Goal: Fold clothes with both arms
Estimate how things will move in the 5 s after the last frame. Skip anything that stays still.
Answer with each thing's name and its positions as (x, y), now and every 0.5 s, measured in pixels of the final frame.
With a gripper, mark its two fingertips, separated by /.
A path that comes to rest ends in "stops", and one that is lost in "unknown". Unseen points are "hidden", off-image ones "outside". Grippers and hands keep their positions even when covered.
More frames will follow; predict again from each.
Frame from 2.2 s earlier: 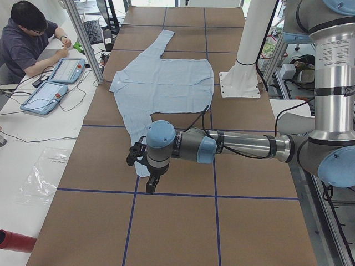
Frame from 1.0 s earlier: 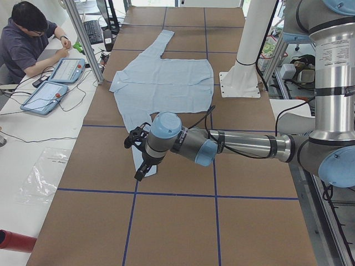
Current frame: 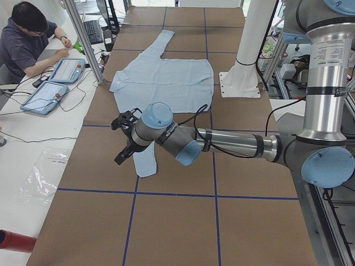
robot's left gripper: (119, 161)/(135, 148) (118, 167)/(133, 154) stops
robot's right gripper: (177, 5)/outside (174, 13)/(174, 9) (169, 25)/(171, 21) (166, 32)/(167, 28) (167, 34)/(168, 30) (168, 34)/(169, 31) (168, 33)/(168, 32) (163, 30)/(163, 30) (150, 35)/(150, 35) (144, 58)/(144, 58) (149, 78)/(149, 78)

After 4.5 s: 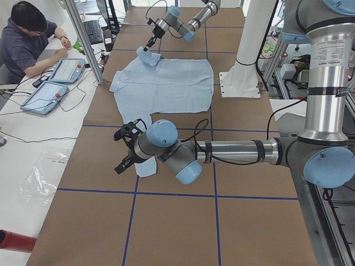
robot's left gripper: (119, 169)/(135, 155) (119, 169)/(135, 155) (119, 169)/(135, 155) (119, 168)/(134, 154) (125, 161)/(139, 148) (137, 159)/(144, 145) (145, 164)/(148, 153) (151, 169)/(154, 158) (153, 172)/(155, 161) (153, 172)/(155, 162) (153, 172)/(155, 164)
robot's right gripper: (144, 58)/(144, 58) (149, 78)/(149, 78) (155, 86)/(155, 84) (146, 78)/(148, 71) (143, 53)/(144, 45) (149, 24)/(148, 18) (152, 14)/(150, 9) stops

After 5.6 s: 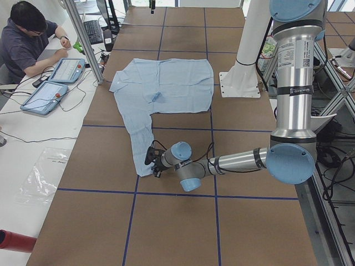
light blue shirt: (158, 94) (159, 92) (160, 90) (161, 89) (163, 87) stops
robot's left gripper: (153, 169)/(153, 169) (151, 157)/(151, 157) (145, 120)/(145, 120) (141, 83)/(141, 82) (148, 62)/(148, 62) (156, 61)/(156, 61) (160, 62)/(160, 62) (162, 67)/(165, 57) (168, 73)/(172, 63) (176, 88)/(180, 77) (193, 103)/(194, 92)
robot's right gripper: (153, 14)/(151, 9) (153, 14)/(151, 9) (153, 14)/(151, 9) (153, 14)/(151, 9) (153, 15)/(151, 9) (153, 15)/(151, 9) (153, 15)/(151, 9) (153, 14)/(152, 9) (159, 22)/(160, 18) (176, 37)/(178, 33) (188, 45)/(190, 40)

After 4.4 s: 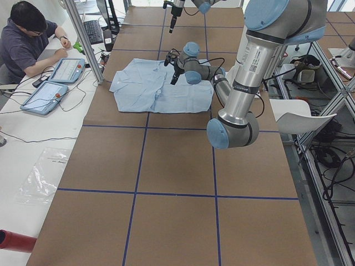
robot's left gripper: (172, 84)/(176, 73) (189, 99)/(191, 88) (198, 110)/(199, 100) (202, 113)/(202, 104) (204, 112)/(204, 107) (204, 110)/(204, 109) (204, 107)/(204, 107) (202, 105)/(202, 105) stops
robot's right gripper: (171, 34)/(172, 29) (187, 44)/(188, 39) (189, 45)/(190, 41) (189, 46)/(191, 41) (190, 46)/(191, 41) (190, 46)/(192, 42) (193, 49)/(195, 44) (198, 55)/(200, 50) (202, 58)/(203, 54) (204, 60)/(205, 57) (205, 61)/(205, 58)

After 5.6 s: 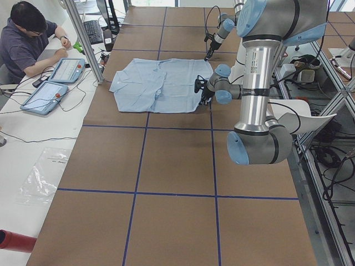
light blue shirt: (163, 86) (163, 85) (165, 83) (169, 79) (169, 80) (168, 84) (166, 84) (164, 85) stops
robot's left gripper: (200, 104)/(200, 104) (200, 104)/(200, 104) (202, 97)/(202, 96) (215, 76)/(215, 76) (210, 66)/(210, 66) (186, 67)/(186, 67) (163, 81)/(163, 81) (152, 99)/(152, 99) (151, 105)/(151, 105) (151, 106)/(151, 105) (153, 107)/(158, 99)
robot's right gripper: (205, 61)/(205, 60) (205, 61)/(205, 60) (203, 53)/(203, 53) (210, 33)/(210, 33) (206, 28)/(206, 27) (189, 27)/(189, 26) (166, 37)/(167, 37) (154, 50)/(154, 50) (153, 54)/(153, 54) (154, 57)/(154, 55) (153, 56)/(155, 49)

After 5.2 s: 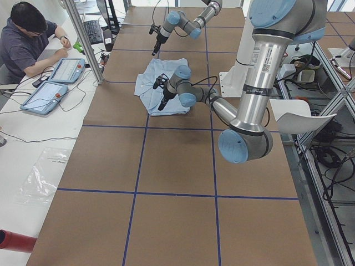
light blue shirt: (164, 87) (164, 87) (164, 87) (163, 88) (160, 93) (156, 97) (152, 100) (146, 102) stops
robot's left gripper: (158, 109)/(163, 100) (177, 111)/(181, 100) (183, 111)/(186, 103) (185, 108)/(185, 108) (177, 113)/(177, 113) (144, 120)/(144, 120) (115, 113)/(115, 113) (110, 109)/(112, 107) (111, 113)/(119, 105) stops
robot's right gripper: (153, 55)/(155, 49) (153, 55)/(155, 49) (153, 56)/(155, 49) (153, 56)/(155, 49) (153, 56)/(155, 49) (153, 56)/(155, 50) (153, 57)/(155, 50) (153, 59)/(156, 53) (146, 69)/(152, 65) (145, 75)/(152, 72) (148, 78)/(155, 75)

